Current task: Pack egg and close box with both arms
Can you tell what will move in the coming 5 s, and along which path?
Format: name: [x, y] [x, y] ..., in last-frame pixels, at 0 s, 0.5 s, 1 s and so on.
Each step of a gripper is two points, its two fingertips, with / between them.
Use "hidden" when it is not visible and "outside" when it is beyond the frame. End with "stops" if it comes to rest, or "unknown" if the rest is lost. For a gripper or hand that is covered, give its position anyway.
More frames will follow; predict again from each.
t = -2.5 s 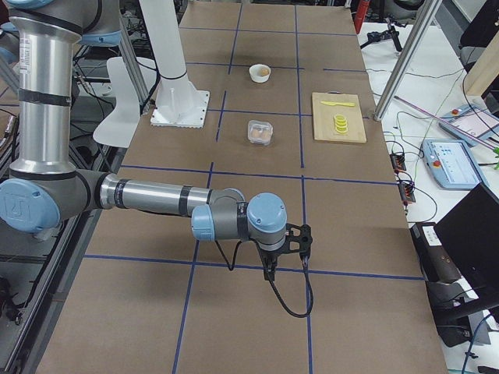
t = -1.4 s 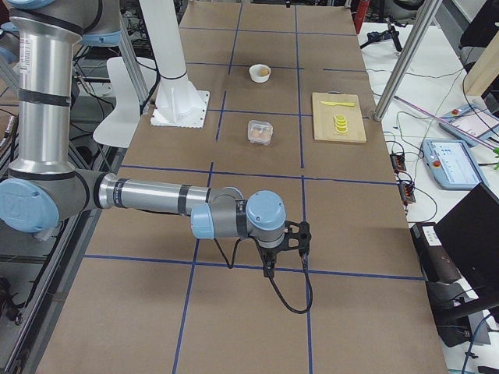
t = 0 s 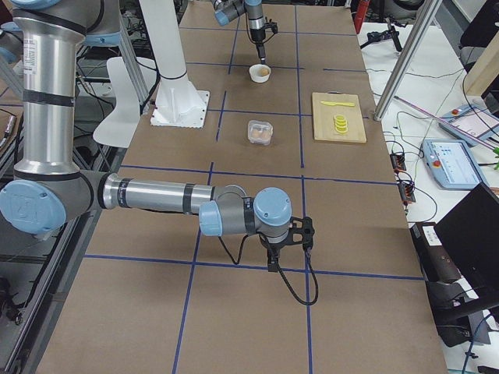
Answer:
brown egg: [264, 72] [264, 72] [264, 72] [264, 72] [264, 72] [264, 72] [264, 71] [264, 71] [265, 69] [265, 68] [267, 84]
robot's left gripper: [260, 59]/[263, 65] [259, 64]/[261, 70] [258, 67]/[261, 74] [259, 68]/[261, 75] [260, 69]/[262, 77] [261, 70]/[263, 77] [261, 71]/[264, 78] [262, 71]/[264, 77] [261, 67]/[264, 73] [261, 62]/[263, 68] [268, 83]/[269, 86]

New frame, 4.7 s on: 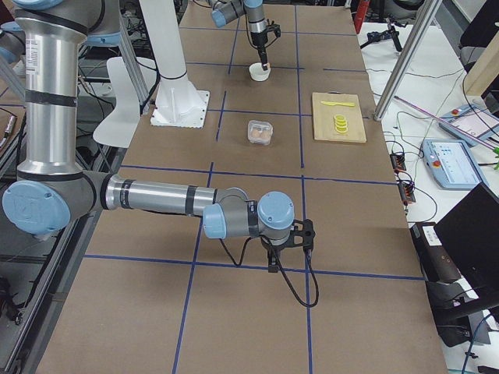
brown egg: [265, 67] [267, 93] [266, 110] [262, 119] [264, 127] hidden hidden hidden [265, 129] stops
robot's left gripper: [263, 66]/[265, 71] [268, 95]/[269, 97] [262, 116]/[263, 116] [260, 122]/[261, 123] [264, 116]/[265, 117] [272, 98]/[275, 101] [283, 66]/[286, 71] [300, 39]/[302, 45] [305, 30]/[307, 36] [304, 27]/[304, 34] [304, 20]/[302, 28]
robot's right gripper: [274, 238]/[273, 265] [274, 238]/[273, 265] [274, 238]/[273, 265] [274, 237]/[274, 265] [275, 236]/[275, 263] [283, 216]/[281, 241] [277, 194]/[276, 207] [263, 168]/[263, 168] [257, 144]/[257, 144] [257, 114]/[257, 114] [262, 95]/[262, 100]

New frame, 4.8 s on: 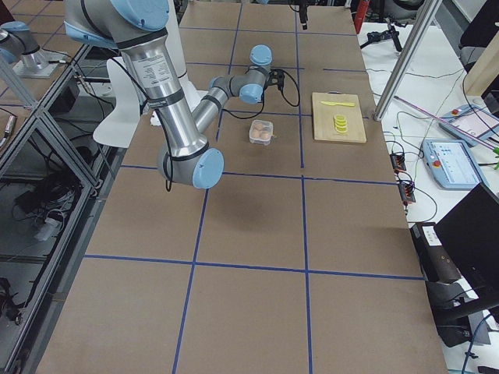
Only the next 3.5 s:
robot's left gripper: [305, 22]/[304, 30] [303, 13]/[301, 22] outside/[302, 6] outside outside outside/[283, 1] outside/[280, 2] outside/[279, 2]
robot's right gripper: [259, 99]/[259, 100] [275, 98]/[274, 111] [286, 136]/[290, 152] [284, 190]/[291, 212] [278, 230]/[283, 257] [275, 243]/[277, 271] [276, 240]/[277, 268] [279, 239]/[277, 267]

